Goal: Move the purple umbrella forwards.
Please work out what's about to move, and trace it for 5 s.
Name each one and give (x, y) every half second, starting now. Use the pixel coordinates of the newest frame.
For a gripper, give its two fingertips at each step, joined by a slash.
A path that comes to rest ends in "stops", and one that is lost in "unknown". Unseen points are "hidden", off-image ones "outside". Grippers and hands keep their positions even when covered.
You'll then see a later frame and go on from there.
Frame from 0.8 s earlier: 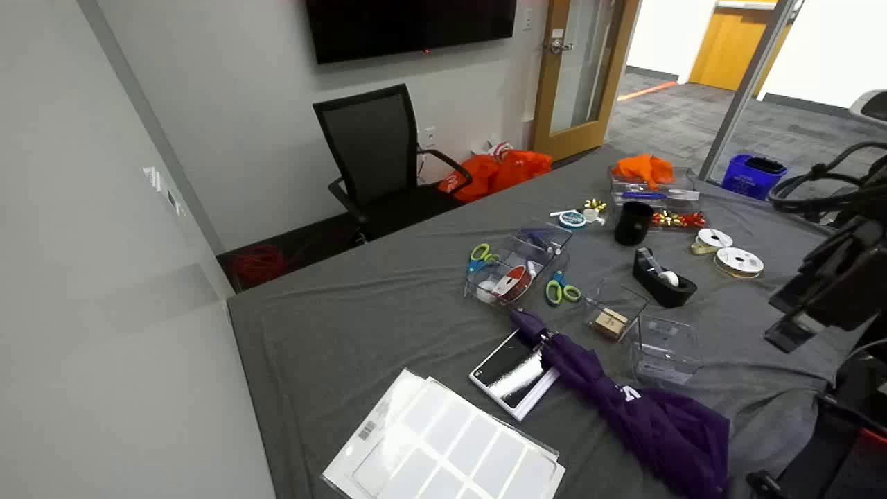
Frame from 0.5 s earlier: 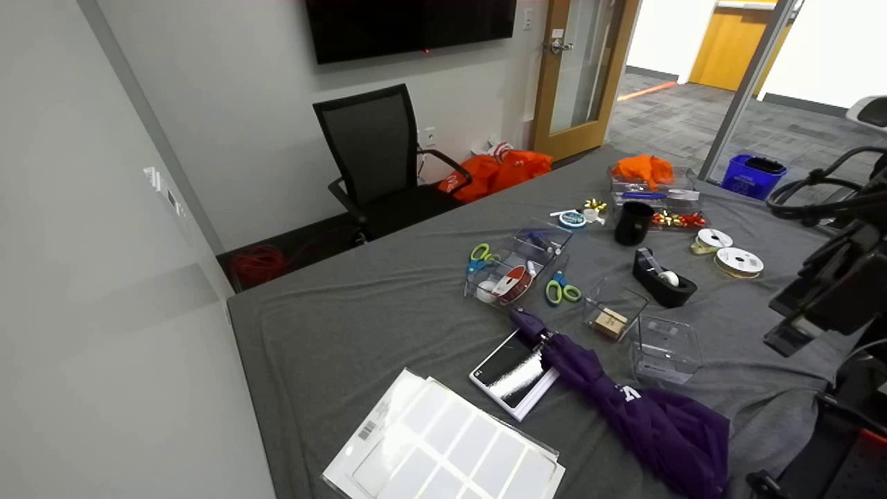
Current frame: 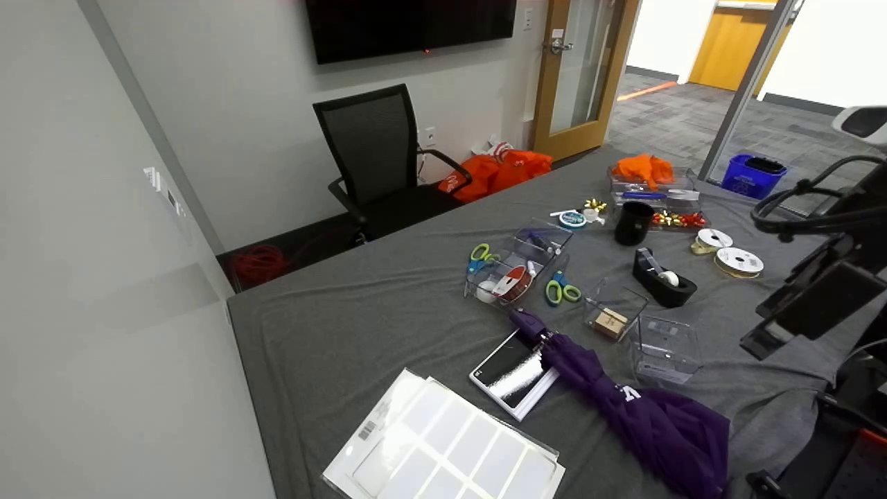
purple folded umbrella: (638, 408) (638, 408) (638, 408) (638, 408) (638, 408) (638, 408) (638, 408) (637, 407) (631, 403) (624, 398) (635, 383)
black robot gripper: (762, 312)/(751, 351) (717, 321)/(707, 352) (694, 317)/(685, 346) (674, 314)/(665, 341) (656, 332)/(641, 361) (639, 349)/(618, 382) (625, 365)/(599, 398) (619, 377)/(596, 403) (611, 374)/(590, 398) (602, 371)/(584, 393) (613, 360)/(597, 381)

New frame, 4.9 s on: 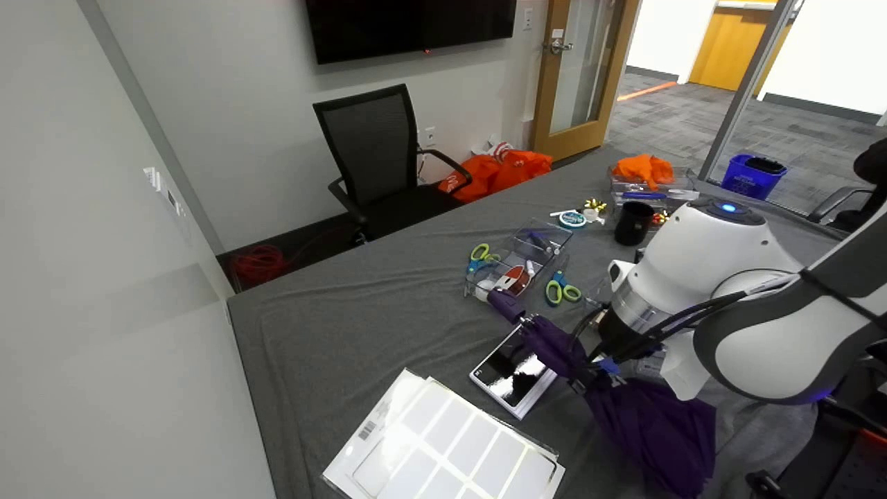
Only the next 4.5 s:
purple folded umbrella: (619, 395) (678, 349) (737, 302) (745, 282) (751, 268) (772, 273) (793, 279) (807, 296) (794, 303) (772, 320)
black robot gripper: (596, 369)/(579, 390) (658, 337)/(647, 356) (721, 305)/(715, 323) (739, 283)/(744, 299) (753, 268)/(765, 281) (769, 271)/(787, 279) (785, 274)/(809, 277) (795, 294)/(820, 298) (783, 297)/(812, 303) (765, 291)/(823, 312)

